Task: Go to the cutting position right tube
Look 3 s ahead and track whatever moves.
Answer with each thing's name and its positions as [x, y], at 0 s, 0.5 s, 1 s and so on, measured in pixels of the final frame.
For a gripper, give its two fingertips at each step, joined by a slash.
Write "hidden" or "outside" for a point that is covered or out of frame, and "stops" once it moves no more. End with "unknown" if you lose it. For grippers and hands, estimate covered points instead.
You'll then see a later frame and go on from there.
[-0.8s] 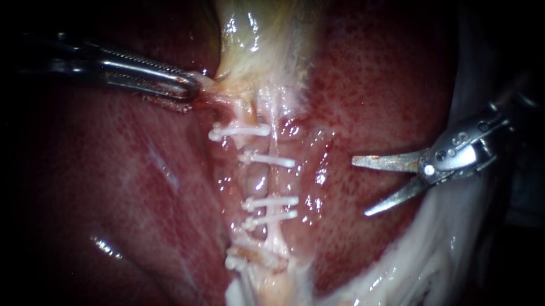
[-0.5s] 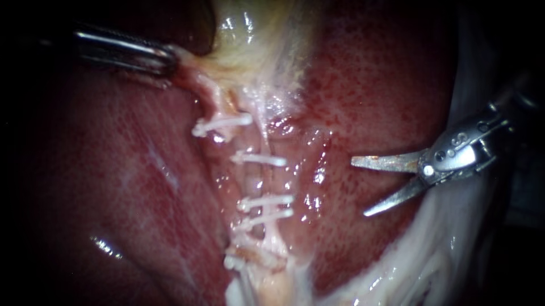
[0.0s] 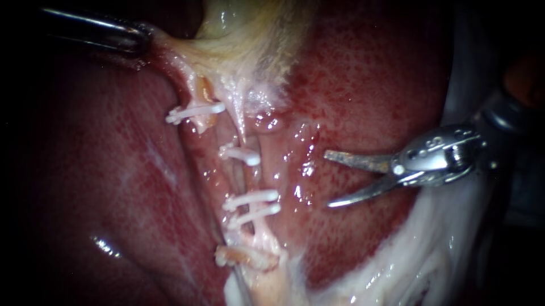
right gripper: [325, 154]/[328, 205] [268, 159]/[261, 200] [249, 169]/[251, 210] [227, 175]/[235, 215] [199, 178]/[210, 215] [179, 181]/[194, 218] [174, 184]/[189, 222]

